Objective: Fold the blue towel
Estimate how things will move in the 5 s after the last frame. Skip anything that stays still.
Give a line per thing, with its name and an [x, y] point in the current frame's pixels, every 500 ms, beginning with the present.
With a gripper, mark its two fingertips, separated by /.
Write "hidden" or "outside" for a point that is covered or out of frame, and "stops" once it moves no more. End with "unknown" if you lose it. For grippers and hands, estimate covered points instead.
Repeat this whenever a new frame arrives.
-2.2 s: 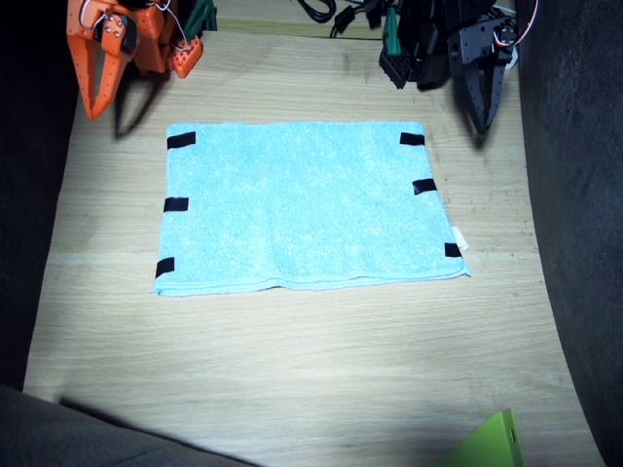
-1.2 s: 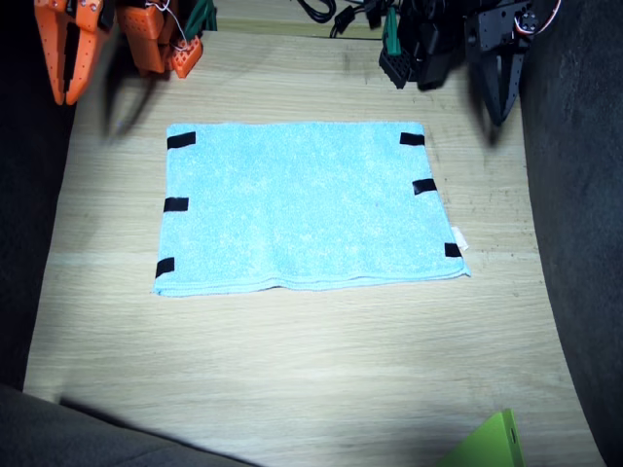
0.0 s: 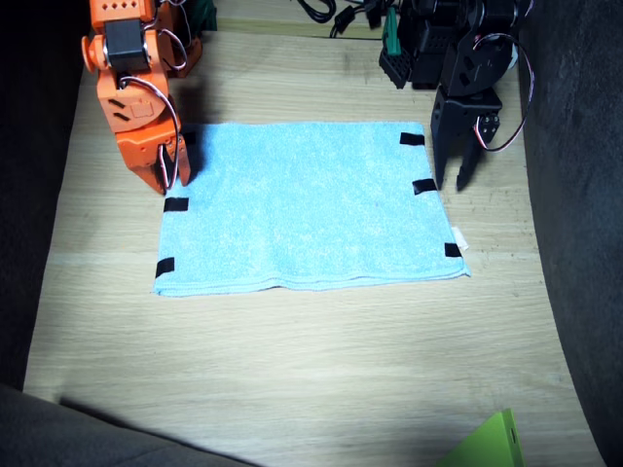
blue towel: [307, 206] [307, 206] [307, 206] [307, 206] [307, 206] [306, 206] [306, 206] [305, 205] [307, 208] [312, 210] [319, 211]
left gripper: [163, 194]/[185, 185] [164, 192]/[186, 183] [164, 192]/[186, 181] [164, 192]/[186, 181] [164, 192]/[186, 181] [164, 191]/[183, 182] [164, 189]/[173, 184] [164, 181]/[170, 176] [177, 173]/[183, 167] [205, 173]/[211, 167] [241, 178]/[246, 172]
right gripper: [439, 190]/[459, 190] [432, 180]/[453, 182] [426, 174]/[447, 178] [420, 179]/[442, 183] [419, 184]/[440, 187] [422, 186]/[439, 187] [422, 188]/[429, 186] [422, 188]/[427, 186] [422, 183]/[427, 181] [411, 186]/[416, 184] [395, 191]/[401, 189]

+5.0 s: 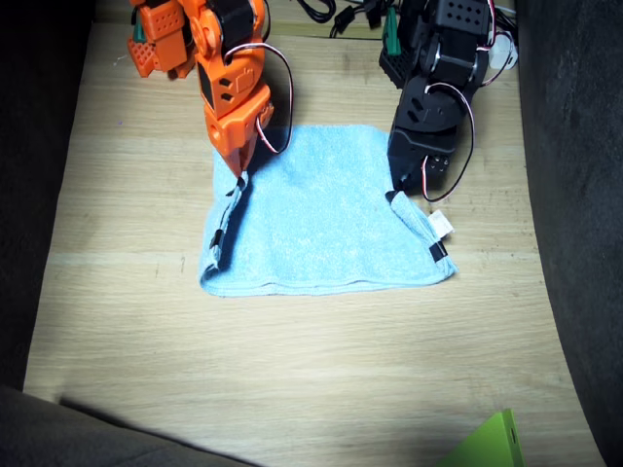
blue towel: [318, 211] [324, 209] [324, 209] [323, 208] [317, 208] [305, 206] stops
left gripper: [238, 177]/[243, 171] [267, 183]/[272, 176] [258, 180]/[271, 167] [250, 178]/[271, 157] [218, 175]/[247, 153] [164, 174]/[200, 156] [167, 176]/[203, 156] [171, 175]/[207, 154] [172, 175]/[208, 153] [172, 175]/[208, 153] [154, 179]/[189, 162]
right gripper: [395, 192]/[401, 190] [392, 184]/[398, 182] [387, 180]/[393, 178] [382, 176]/[388, 174] [362, 174]/[368, 174] [329, 178]/[337, 181] [323, 184]/[344, 198] [358, 191]/[368, 196] [362, 186]/[368, 188] [323, 143]/[329, 145] [336, 130]/[342, 131]

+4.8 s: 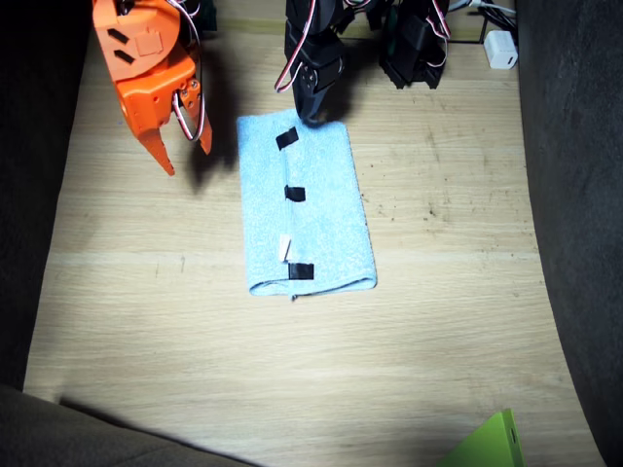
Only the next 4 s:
left gripper: [172, 175]/[208, 153] [128, 186]/[161, 176] [75, 124]/[88, 123] [81, 111]/[88, 111] [78, 117]/[83, 116] [73, 116]/[78, 115] stops
right gripper: [300, 118]/[306, 120] [390, 149]/[396, 147] [496, 129]/[501, 127] [481, 132]/[486, 131] [484, 130]/[489, 129] stops

